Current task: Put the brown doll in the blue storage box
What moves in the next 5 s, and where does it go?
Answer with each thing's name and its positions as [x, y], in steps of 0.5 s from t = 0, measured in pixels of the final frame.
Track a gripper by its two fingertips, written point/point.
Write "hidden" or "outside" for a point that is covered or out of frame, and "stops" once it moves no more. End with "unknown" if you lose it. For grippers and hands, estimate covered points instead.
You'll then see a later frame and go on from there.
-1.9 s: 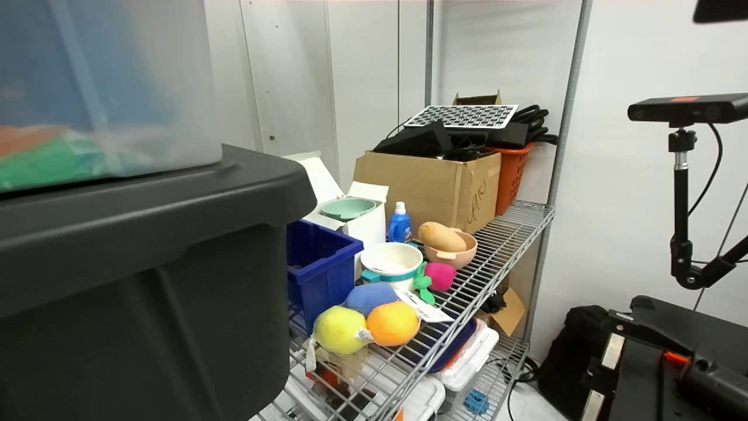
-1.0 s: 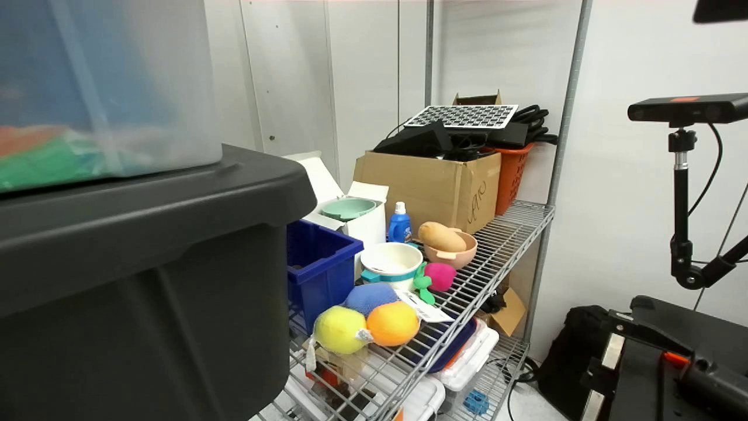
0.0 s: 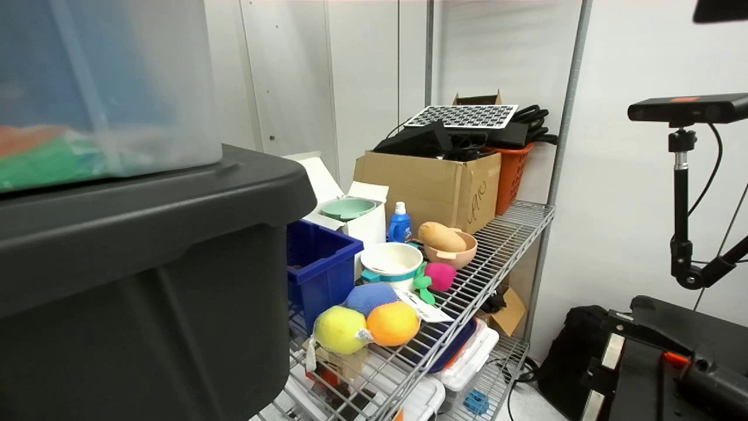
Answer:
gripper: outside/[731, 15] outside/[731, 15] outside/[731, 15] outside/[697, 24] [628, 48]/[560, 61] [530, 121]/[487, 140] [496, 165]/[460, 186] [490, 174]/[457, 194] [484, 190]/[453, 210] [463, 195]/[432, 215] [454, 202]/[422, 220]

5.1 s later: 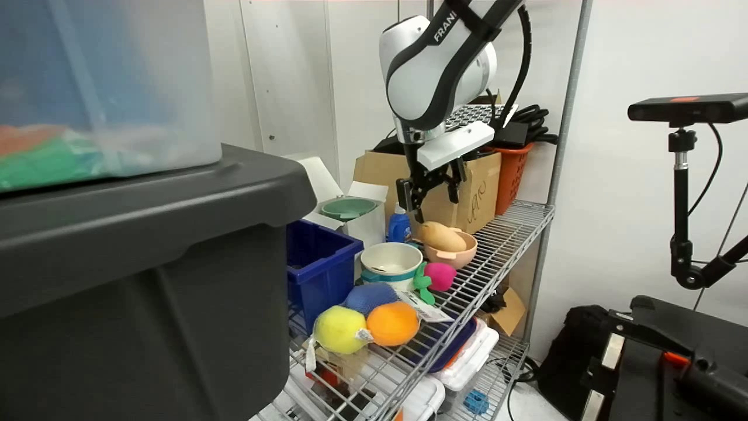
brown plush doll: [442, 237] [443, 239] [446, 239] [447, 239] [445, 234] [430, 207] [402, 171] [382, 169] [371, 199] [366, 216] [362, 213]
gripper: [454, 203]/[422, 221] [457, 214]/[426, 232] [455, 227]/[425, 246] [449, 240]/[430, 252] [438, 236]/[433, 239] [428, 210]/[423, 212] [396, 166]/[391, 168] [377, 163]/[370, 165] [360, 200]/[353, 202] [357, 211]/[349, 213] [355, 210]/[346, 211]

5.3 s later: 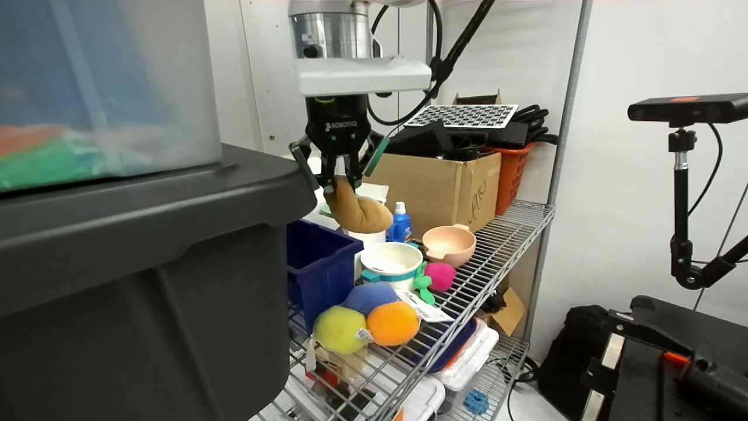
brown plush doll: [358, 210] [351, 220] [344, 220] [338, 217] [328, 210] [333, 213] [292, 256] [318, 261] stops
gripper: [349, 204]/[341, 205] [344, 213]/[336, 215] [334, 215]/[327, 216] [327, 210]/[320, 211] [317, 202]/[308, 203] [329, 196]/[292, 200] [341, 185]/[287, 191] [345, 184]/[291, 190] [390, 162]/[339, 169] [447, 142]/[396, 152] [513, 137]/[465, 153]

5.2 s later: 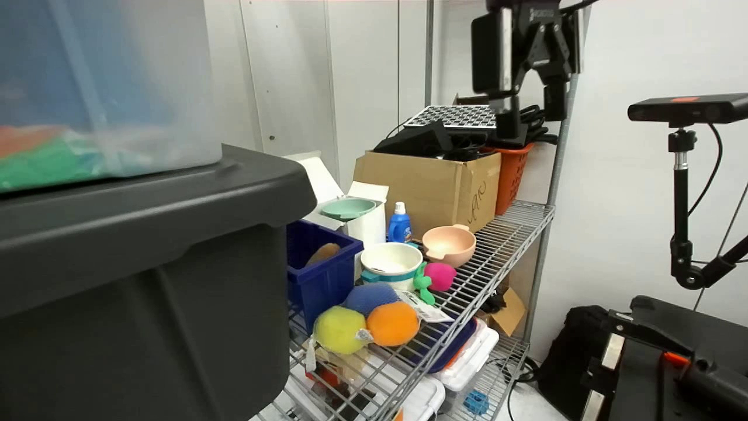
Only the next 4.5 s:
gripper: [552, 122]/[507, 139] [662, 60]/[635, 67] [668, 64]/[643, 72] stops

